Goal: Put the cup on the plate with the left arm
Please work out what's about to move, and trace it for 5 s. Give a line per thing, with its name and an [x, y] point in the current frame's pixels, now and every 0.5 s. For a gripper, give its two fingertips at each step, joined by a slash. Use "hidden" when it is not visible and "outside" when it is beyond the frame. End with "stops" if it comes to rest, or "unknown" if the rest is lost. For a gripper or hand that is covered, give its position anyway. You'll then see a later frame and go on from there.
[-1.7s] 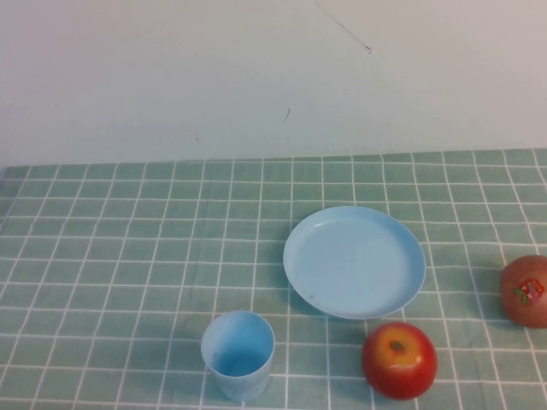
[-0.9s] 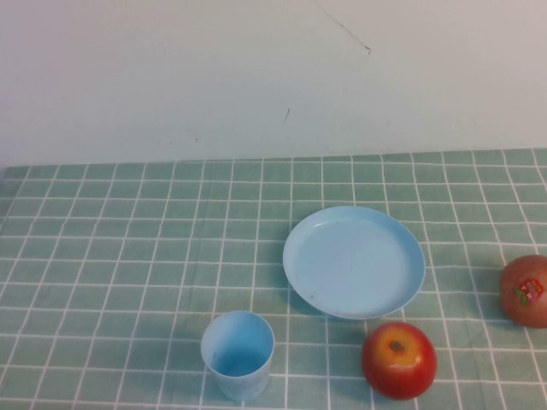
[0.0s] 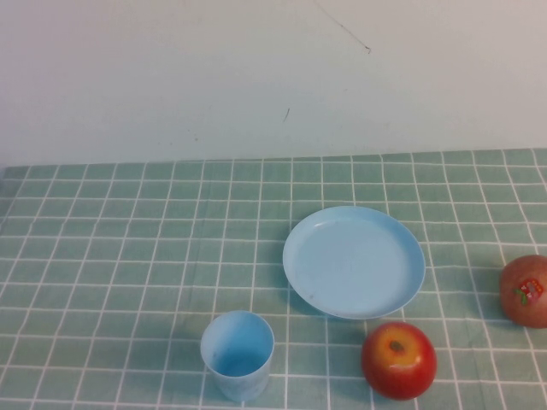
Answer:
light blue cup: [238, 355] [238, 355] [238, 355] [238, 355] [238, 355] [238, 355] [268, 296] [298, 236] [320, 220] [337, 231] [353, 243]
robot's left gripper: outside outside outside outside [43, 260]/[69, 256] [142, 301]/[177, 307] [206, 343]/[228, 348] [268, 230]/[269, 230] [325, 233]/[327, 233] [329, 203]/[345, 209] [341, 82]/[341, 82]

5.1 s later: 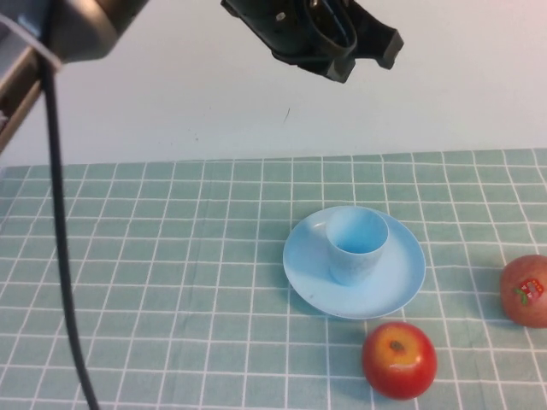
robot's left gripper: [345, 70]/[345, 71] [242, 215]/[243, 215] outside [12, 397]/[12, 397] outside outside outside stops

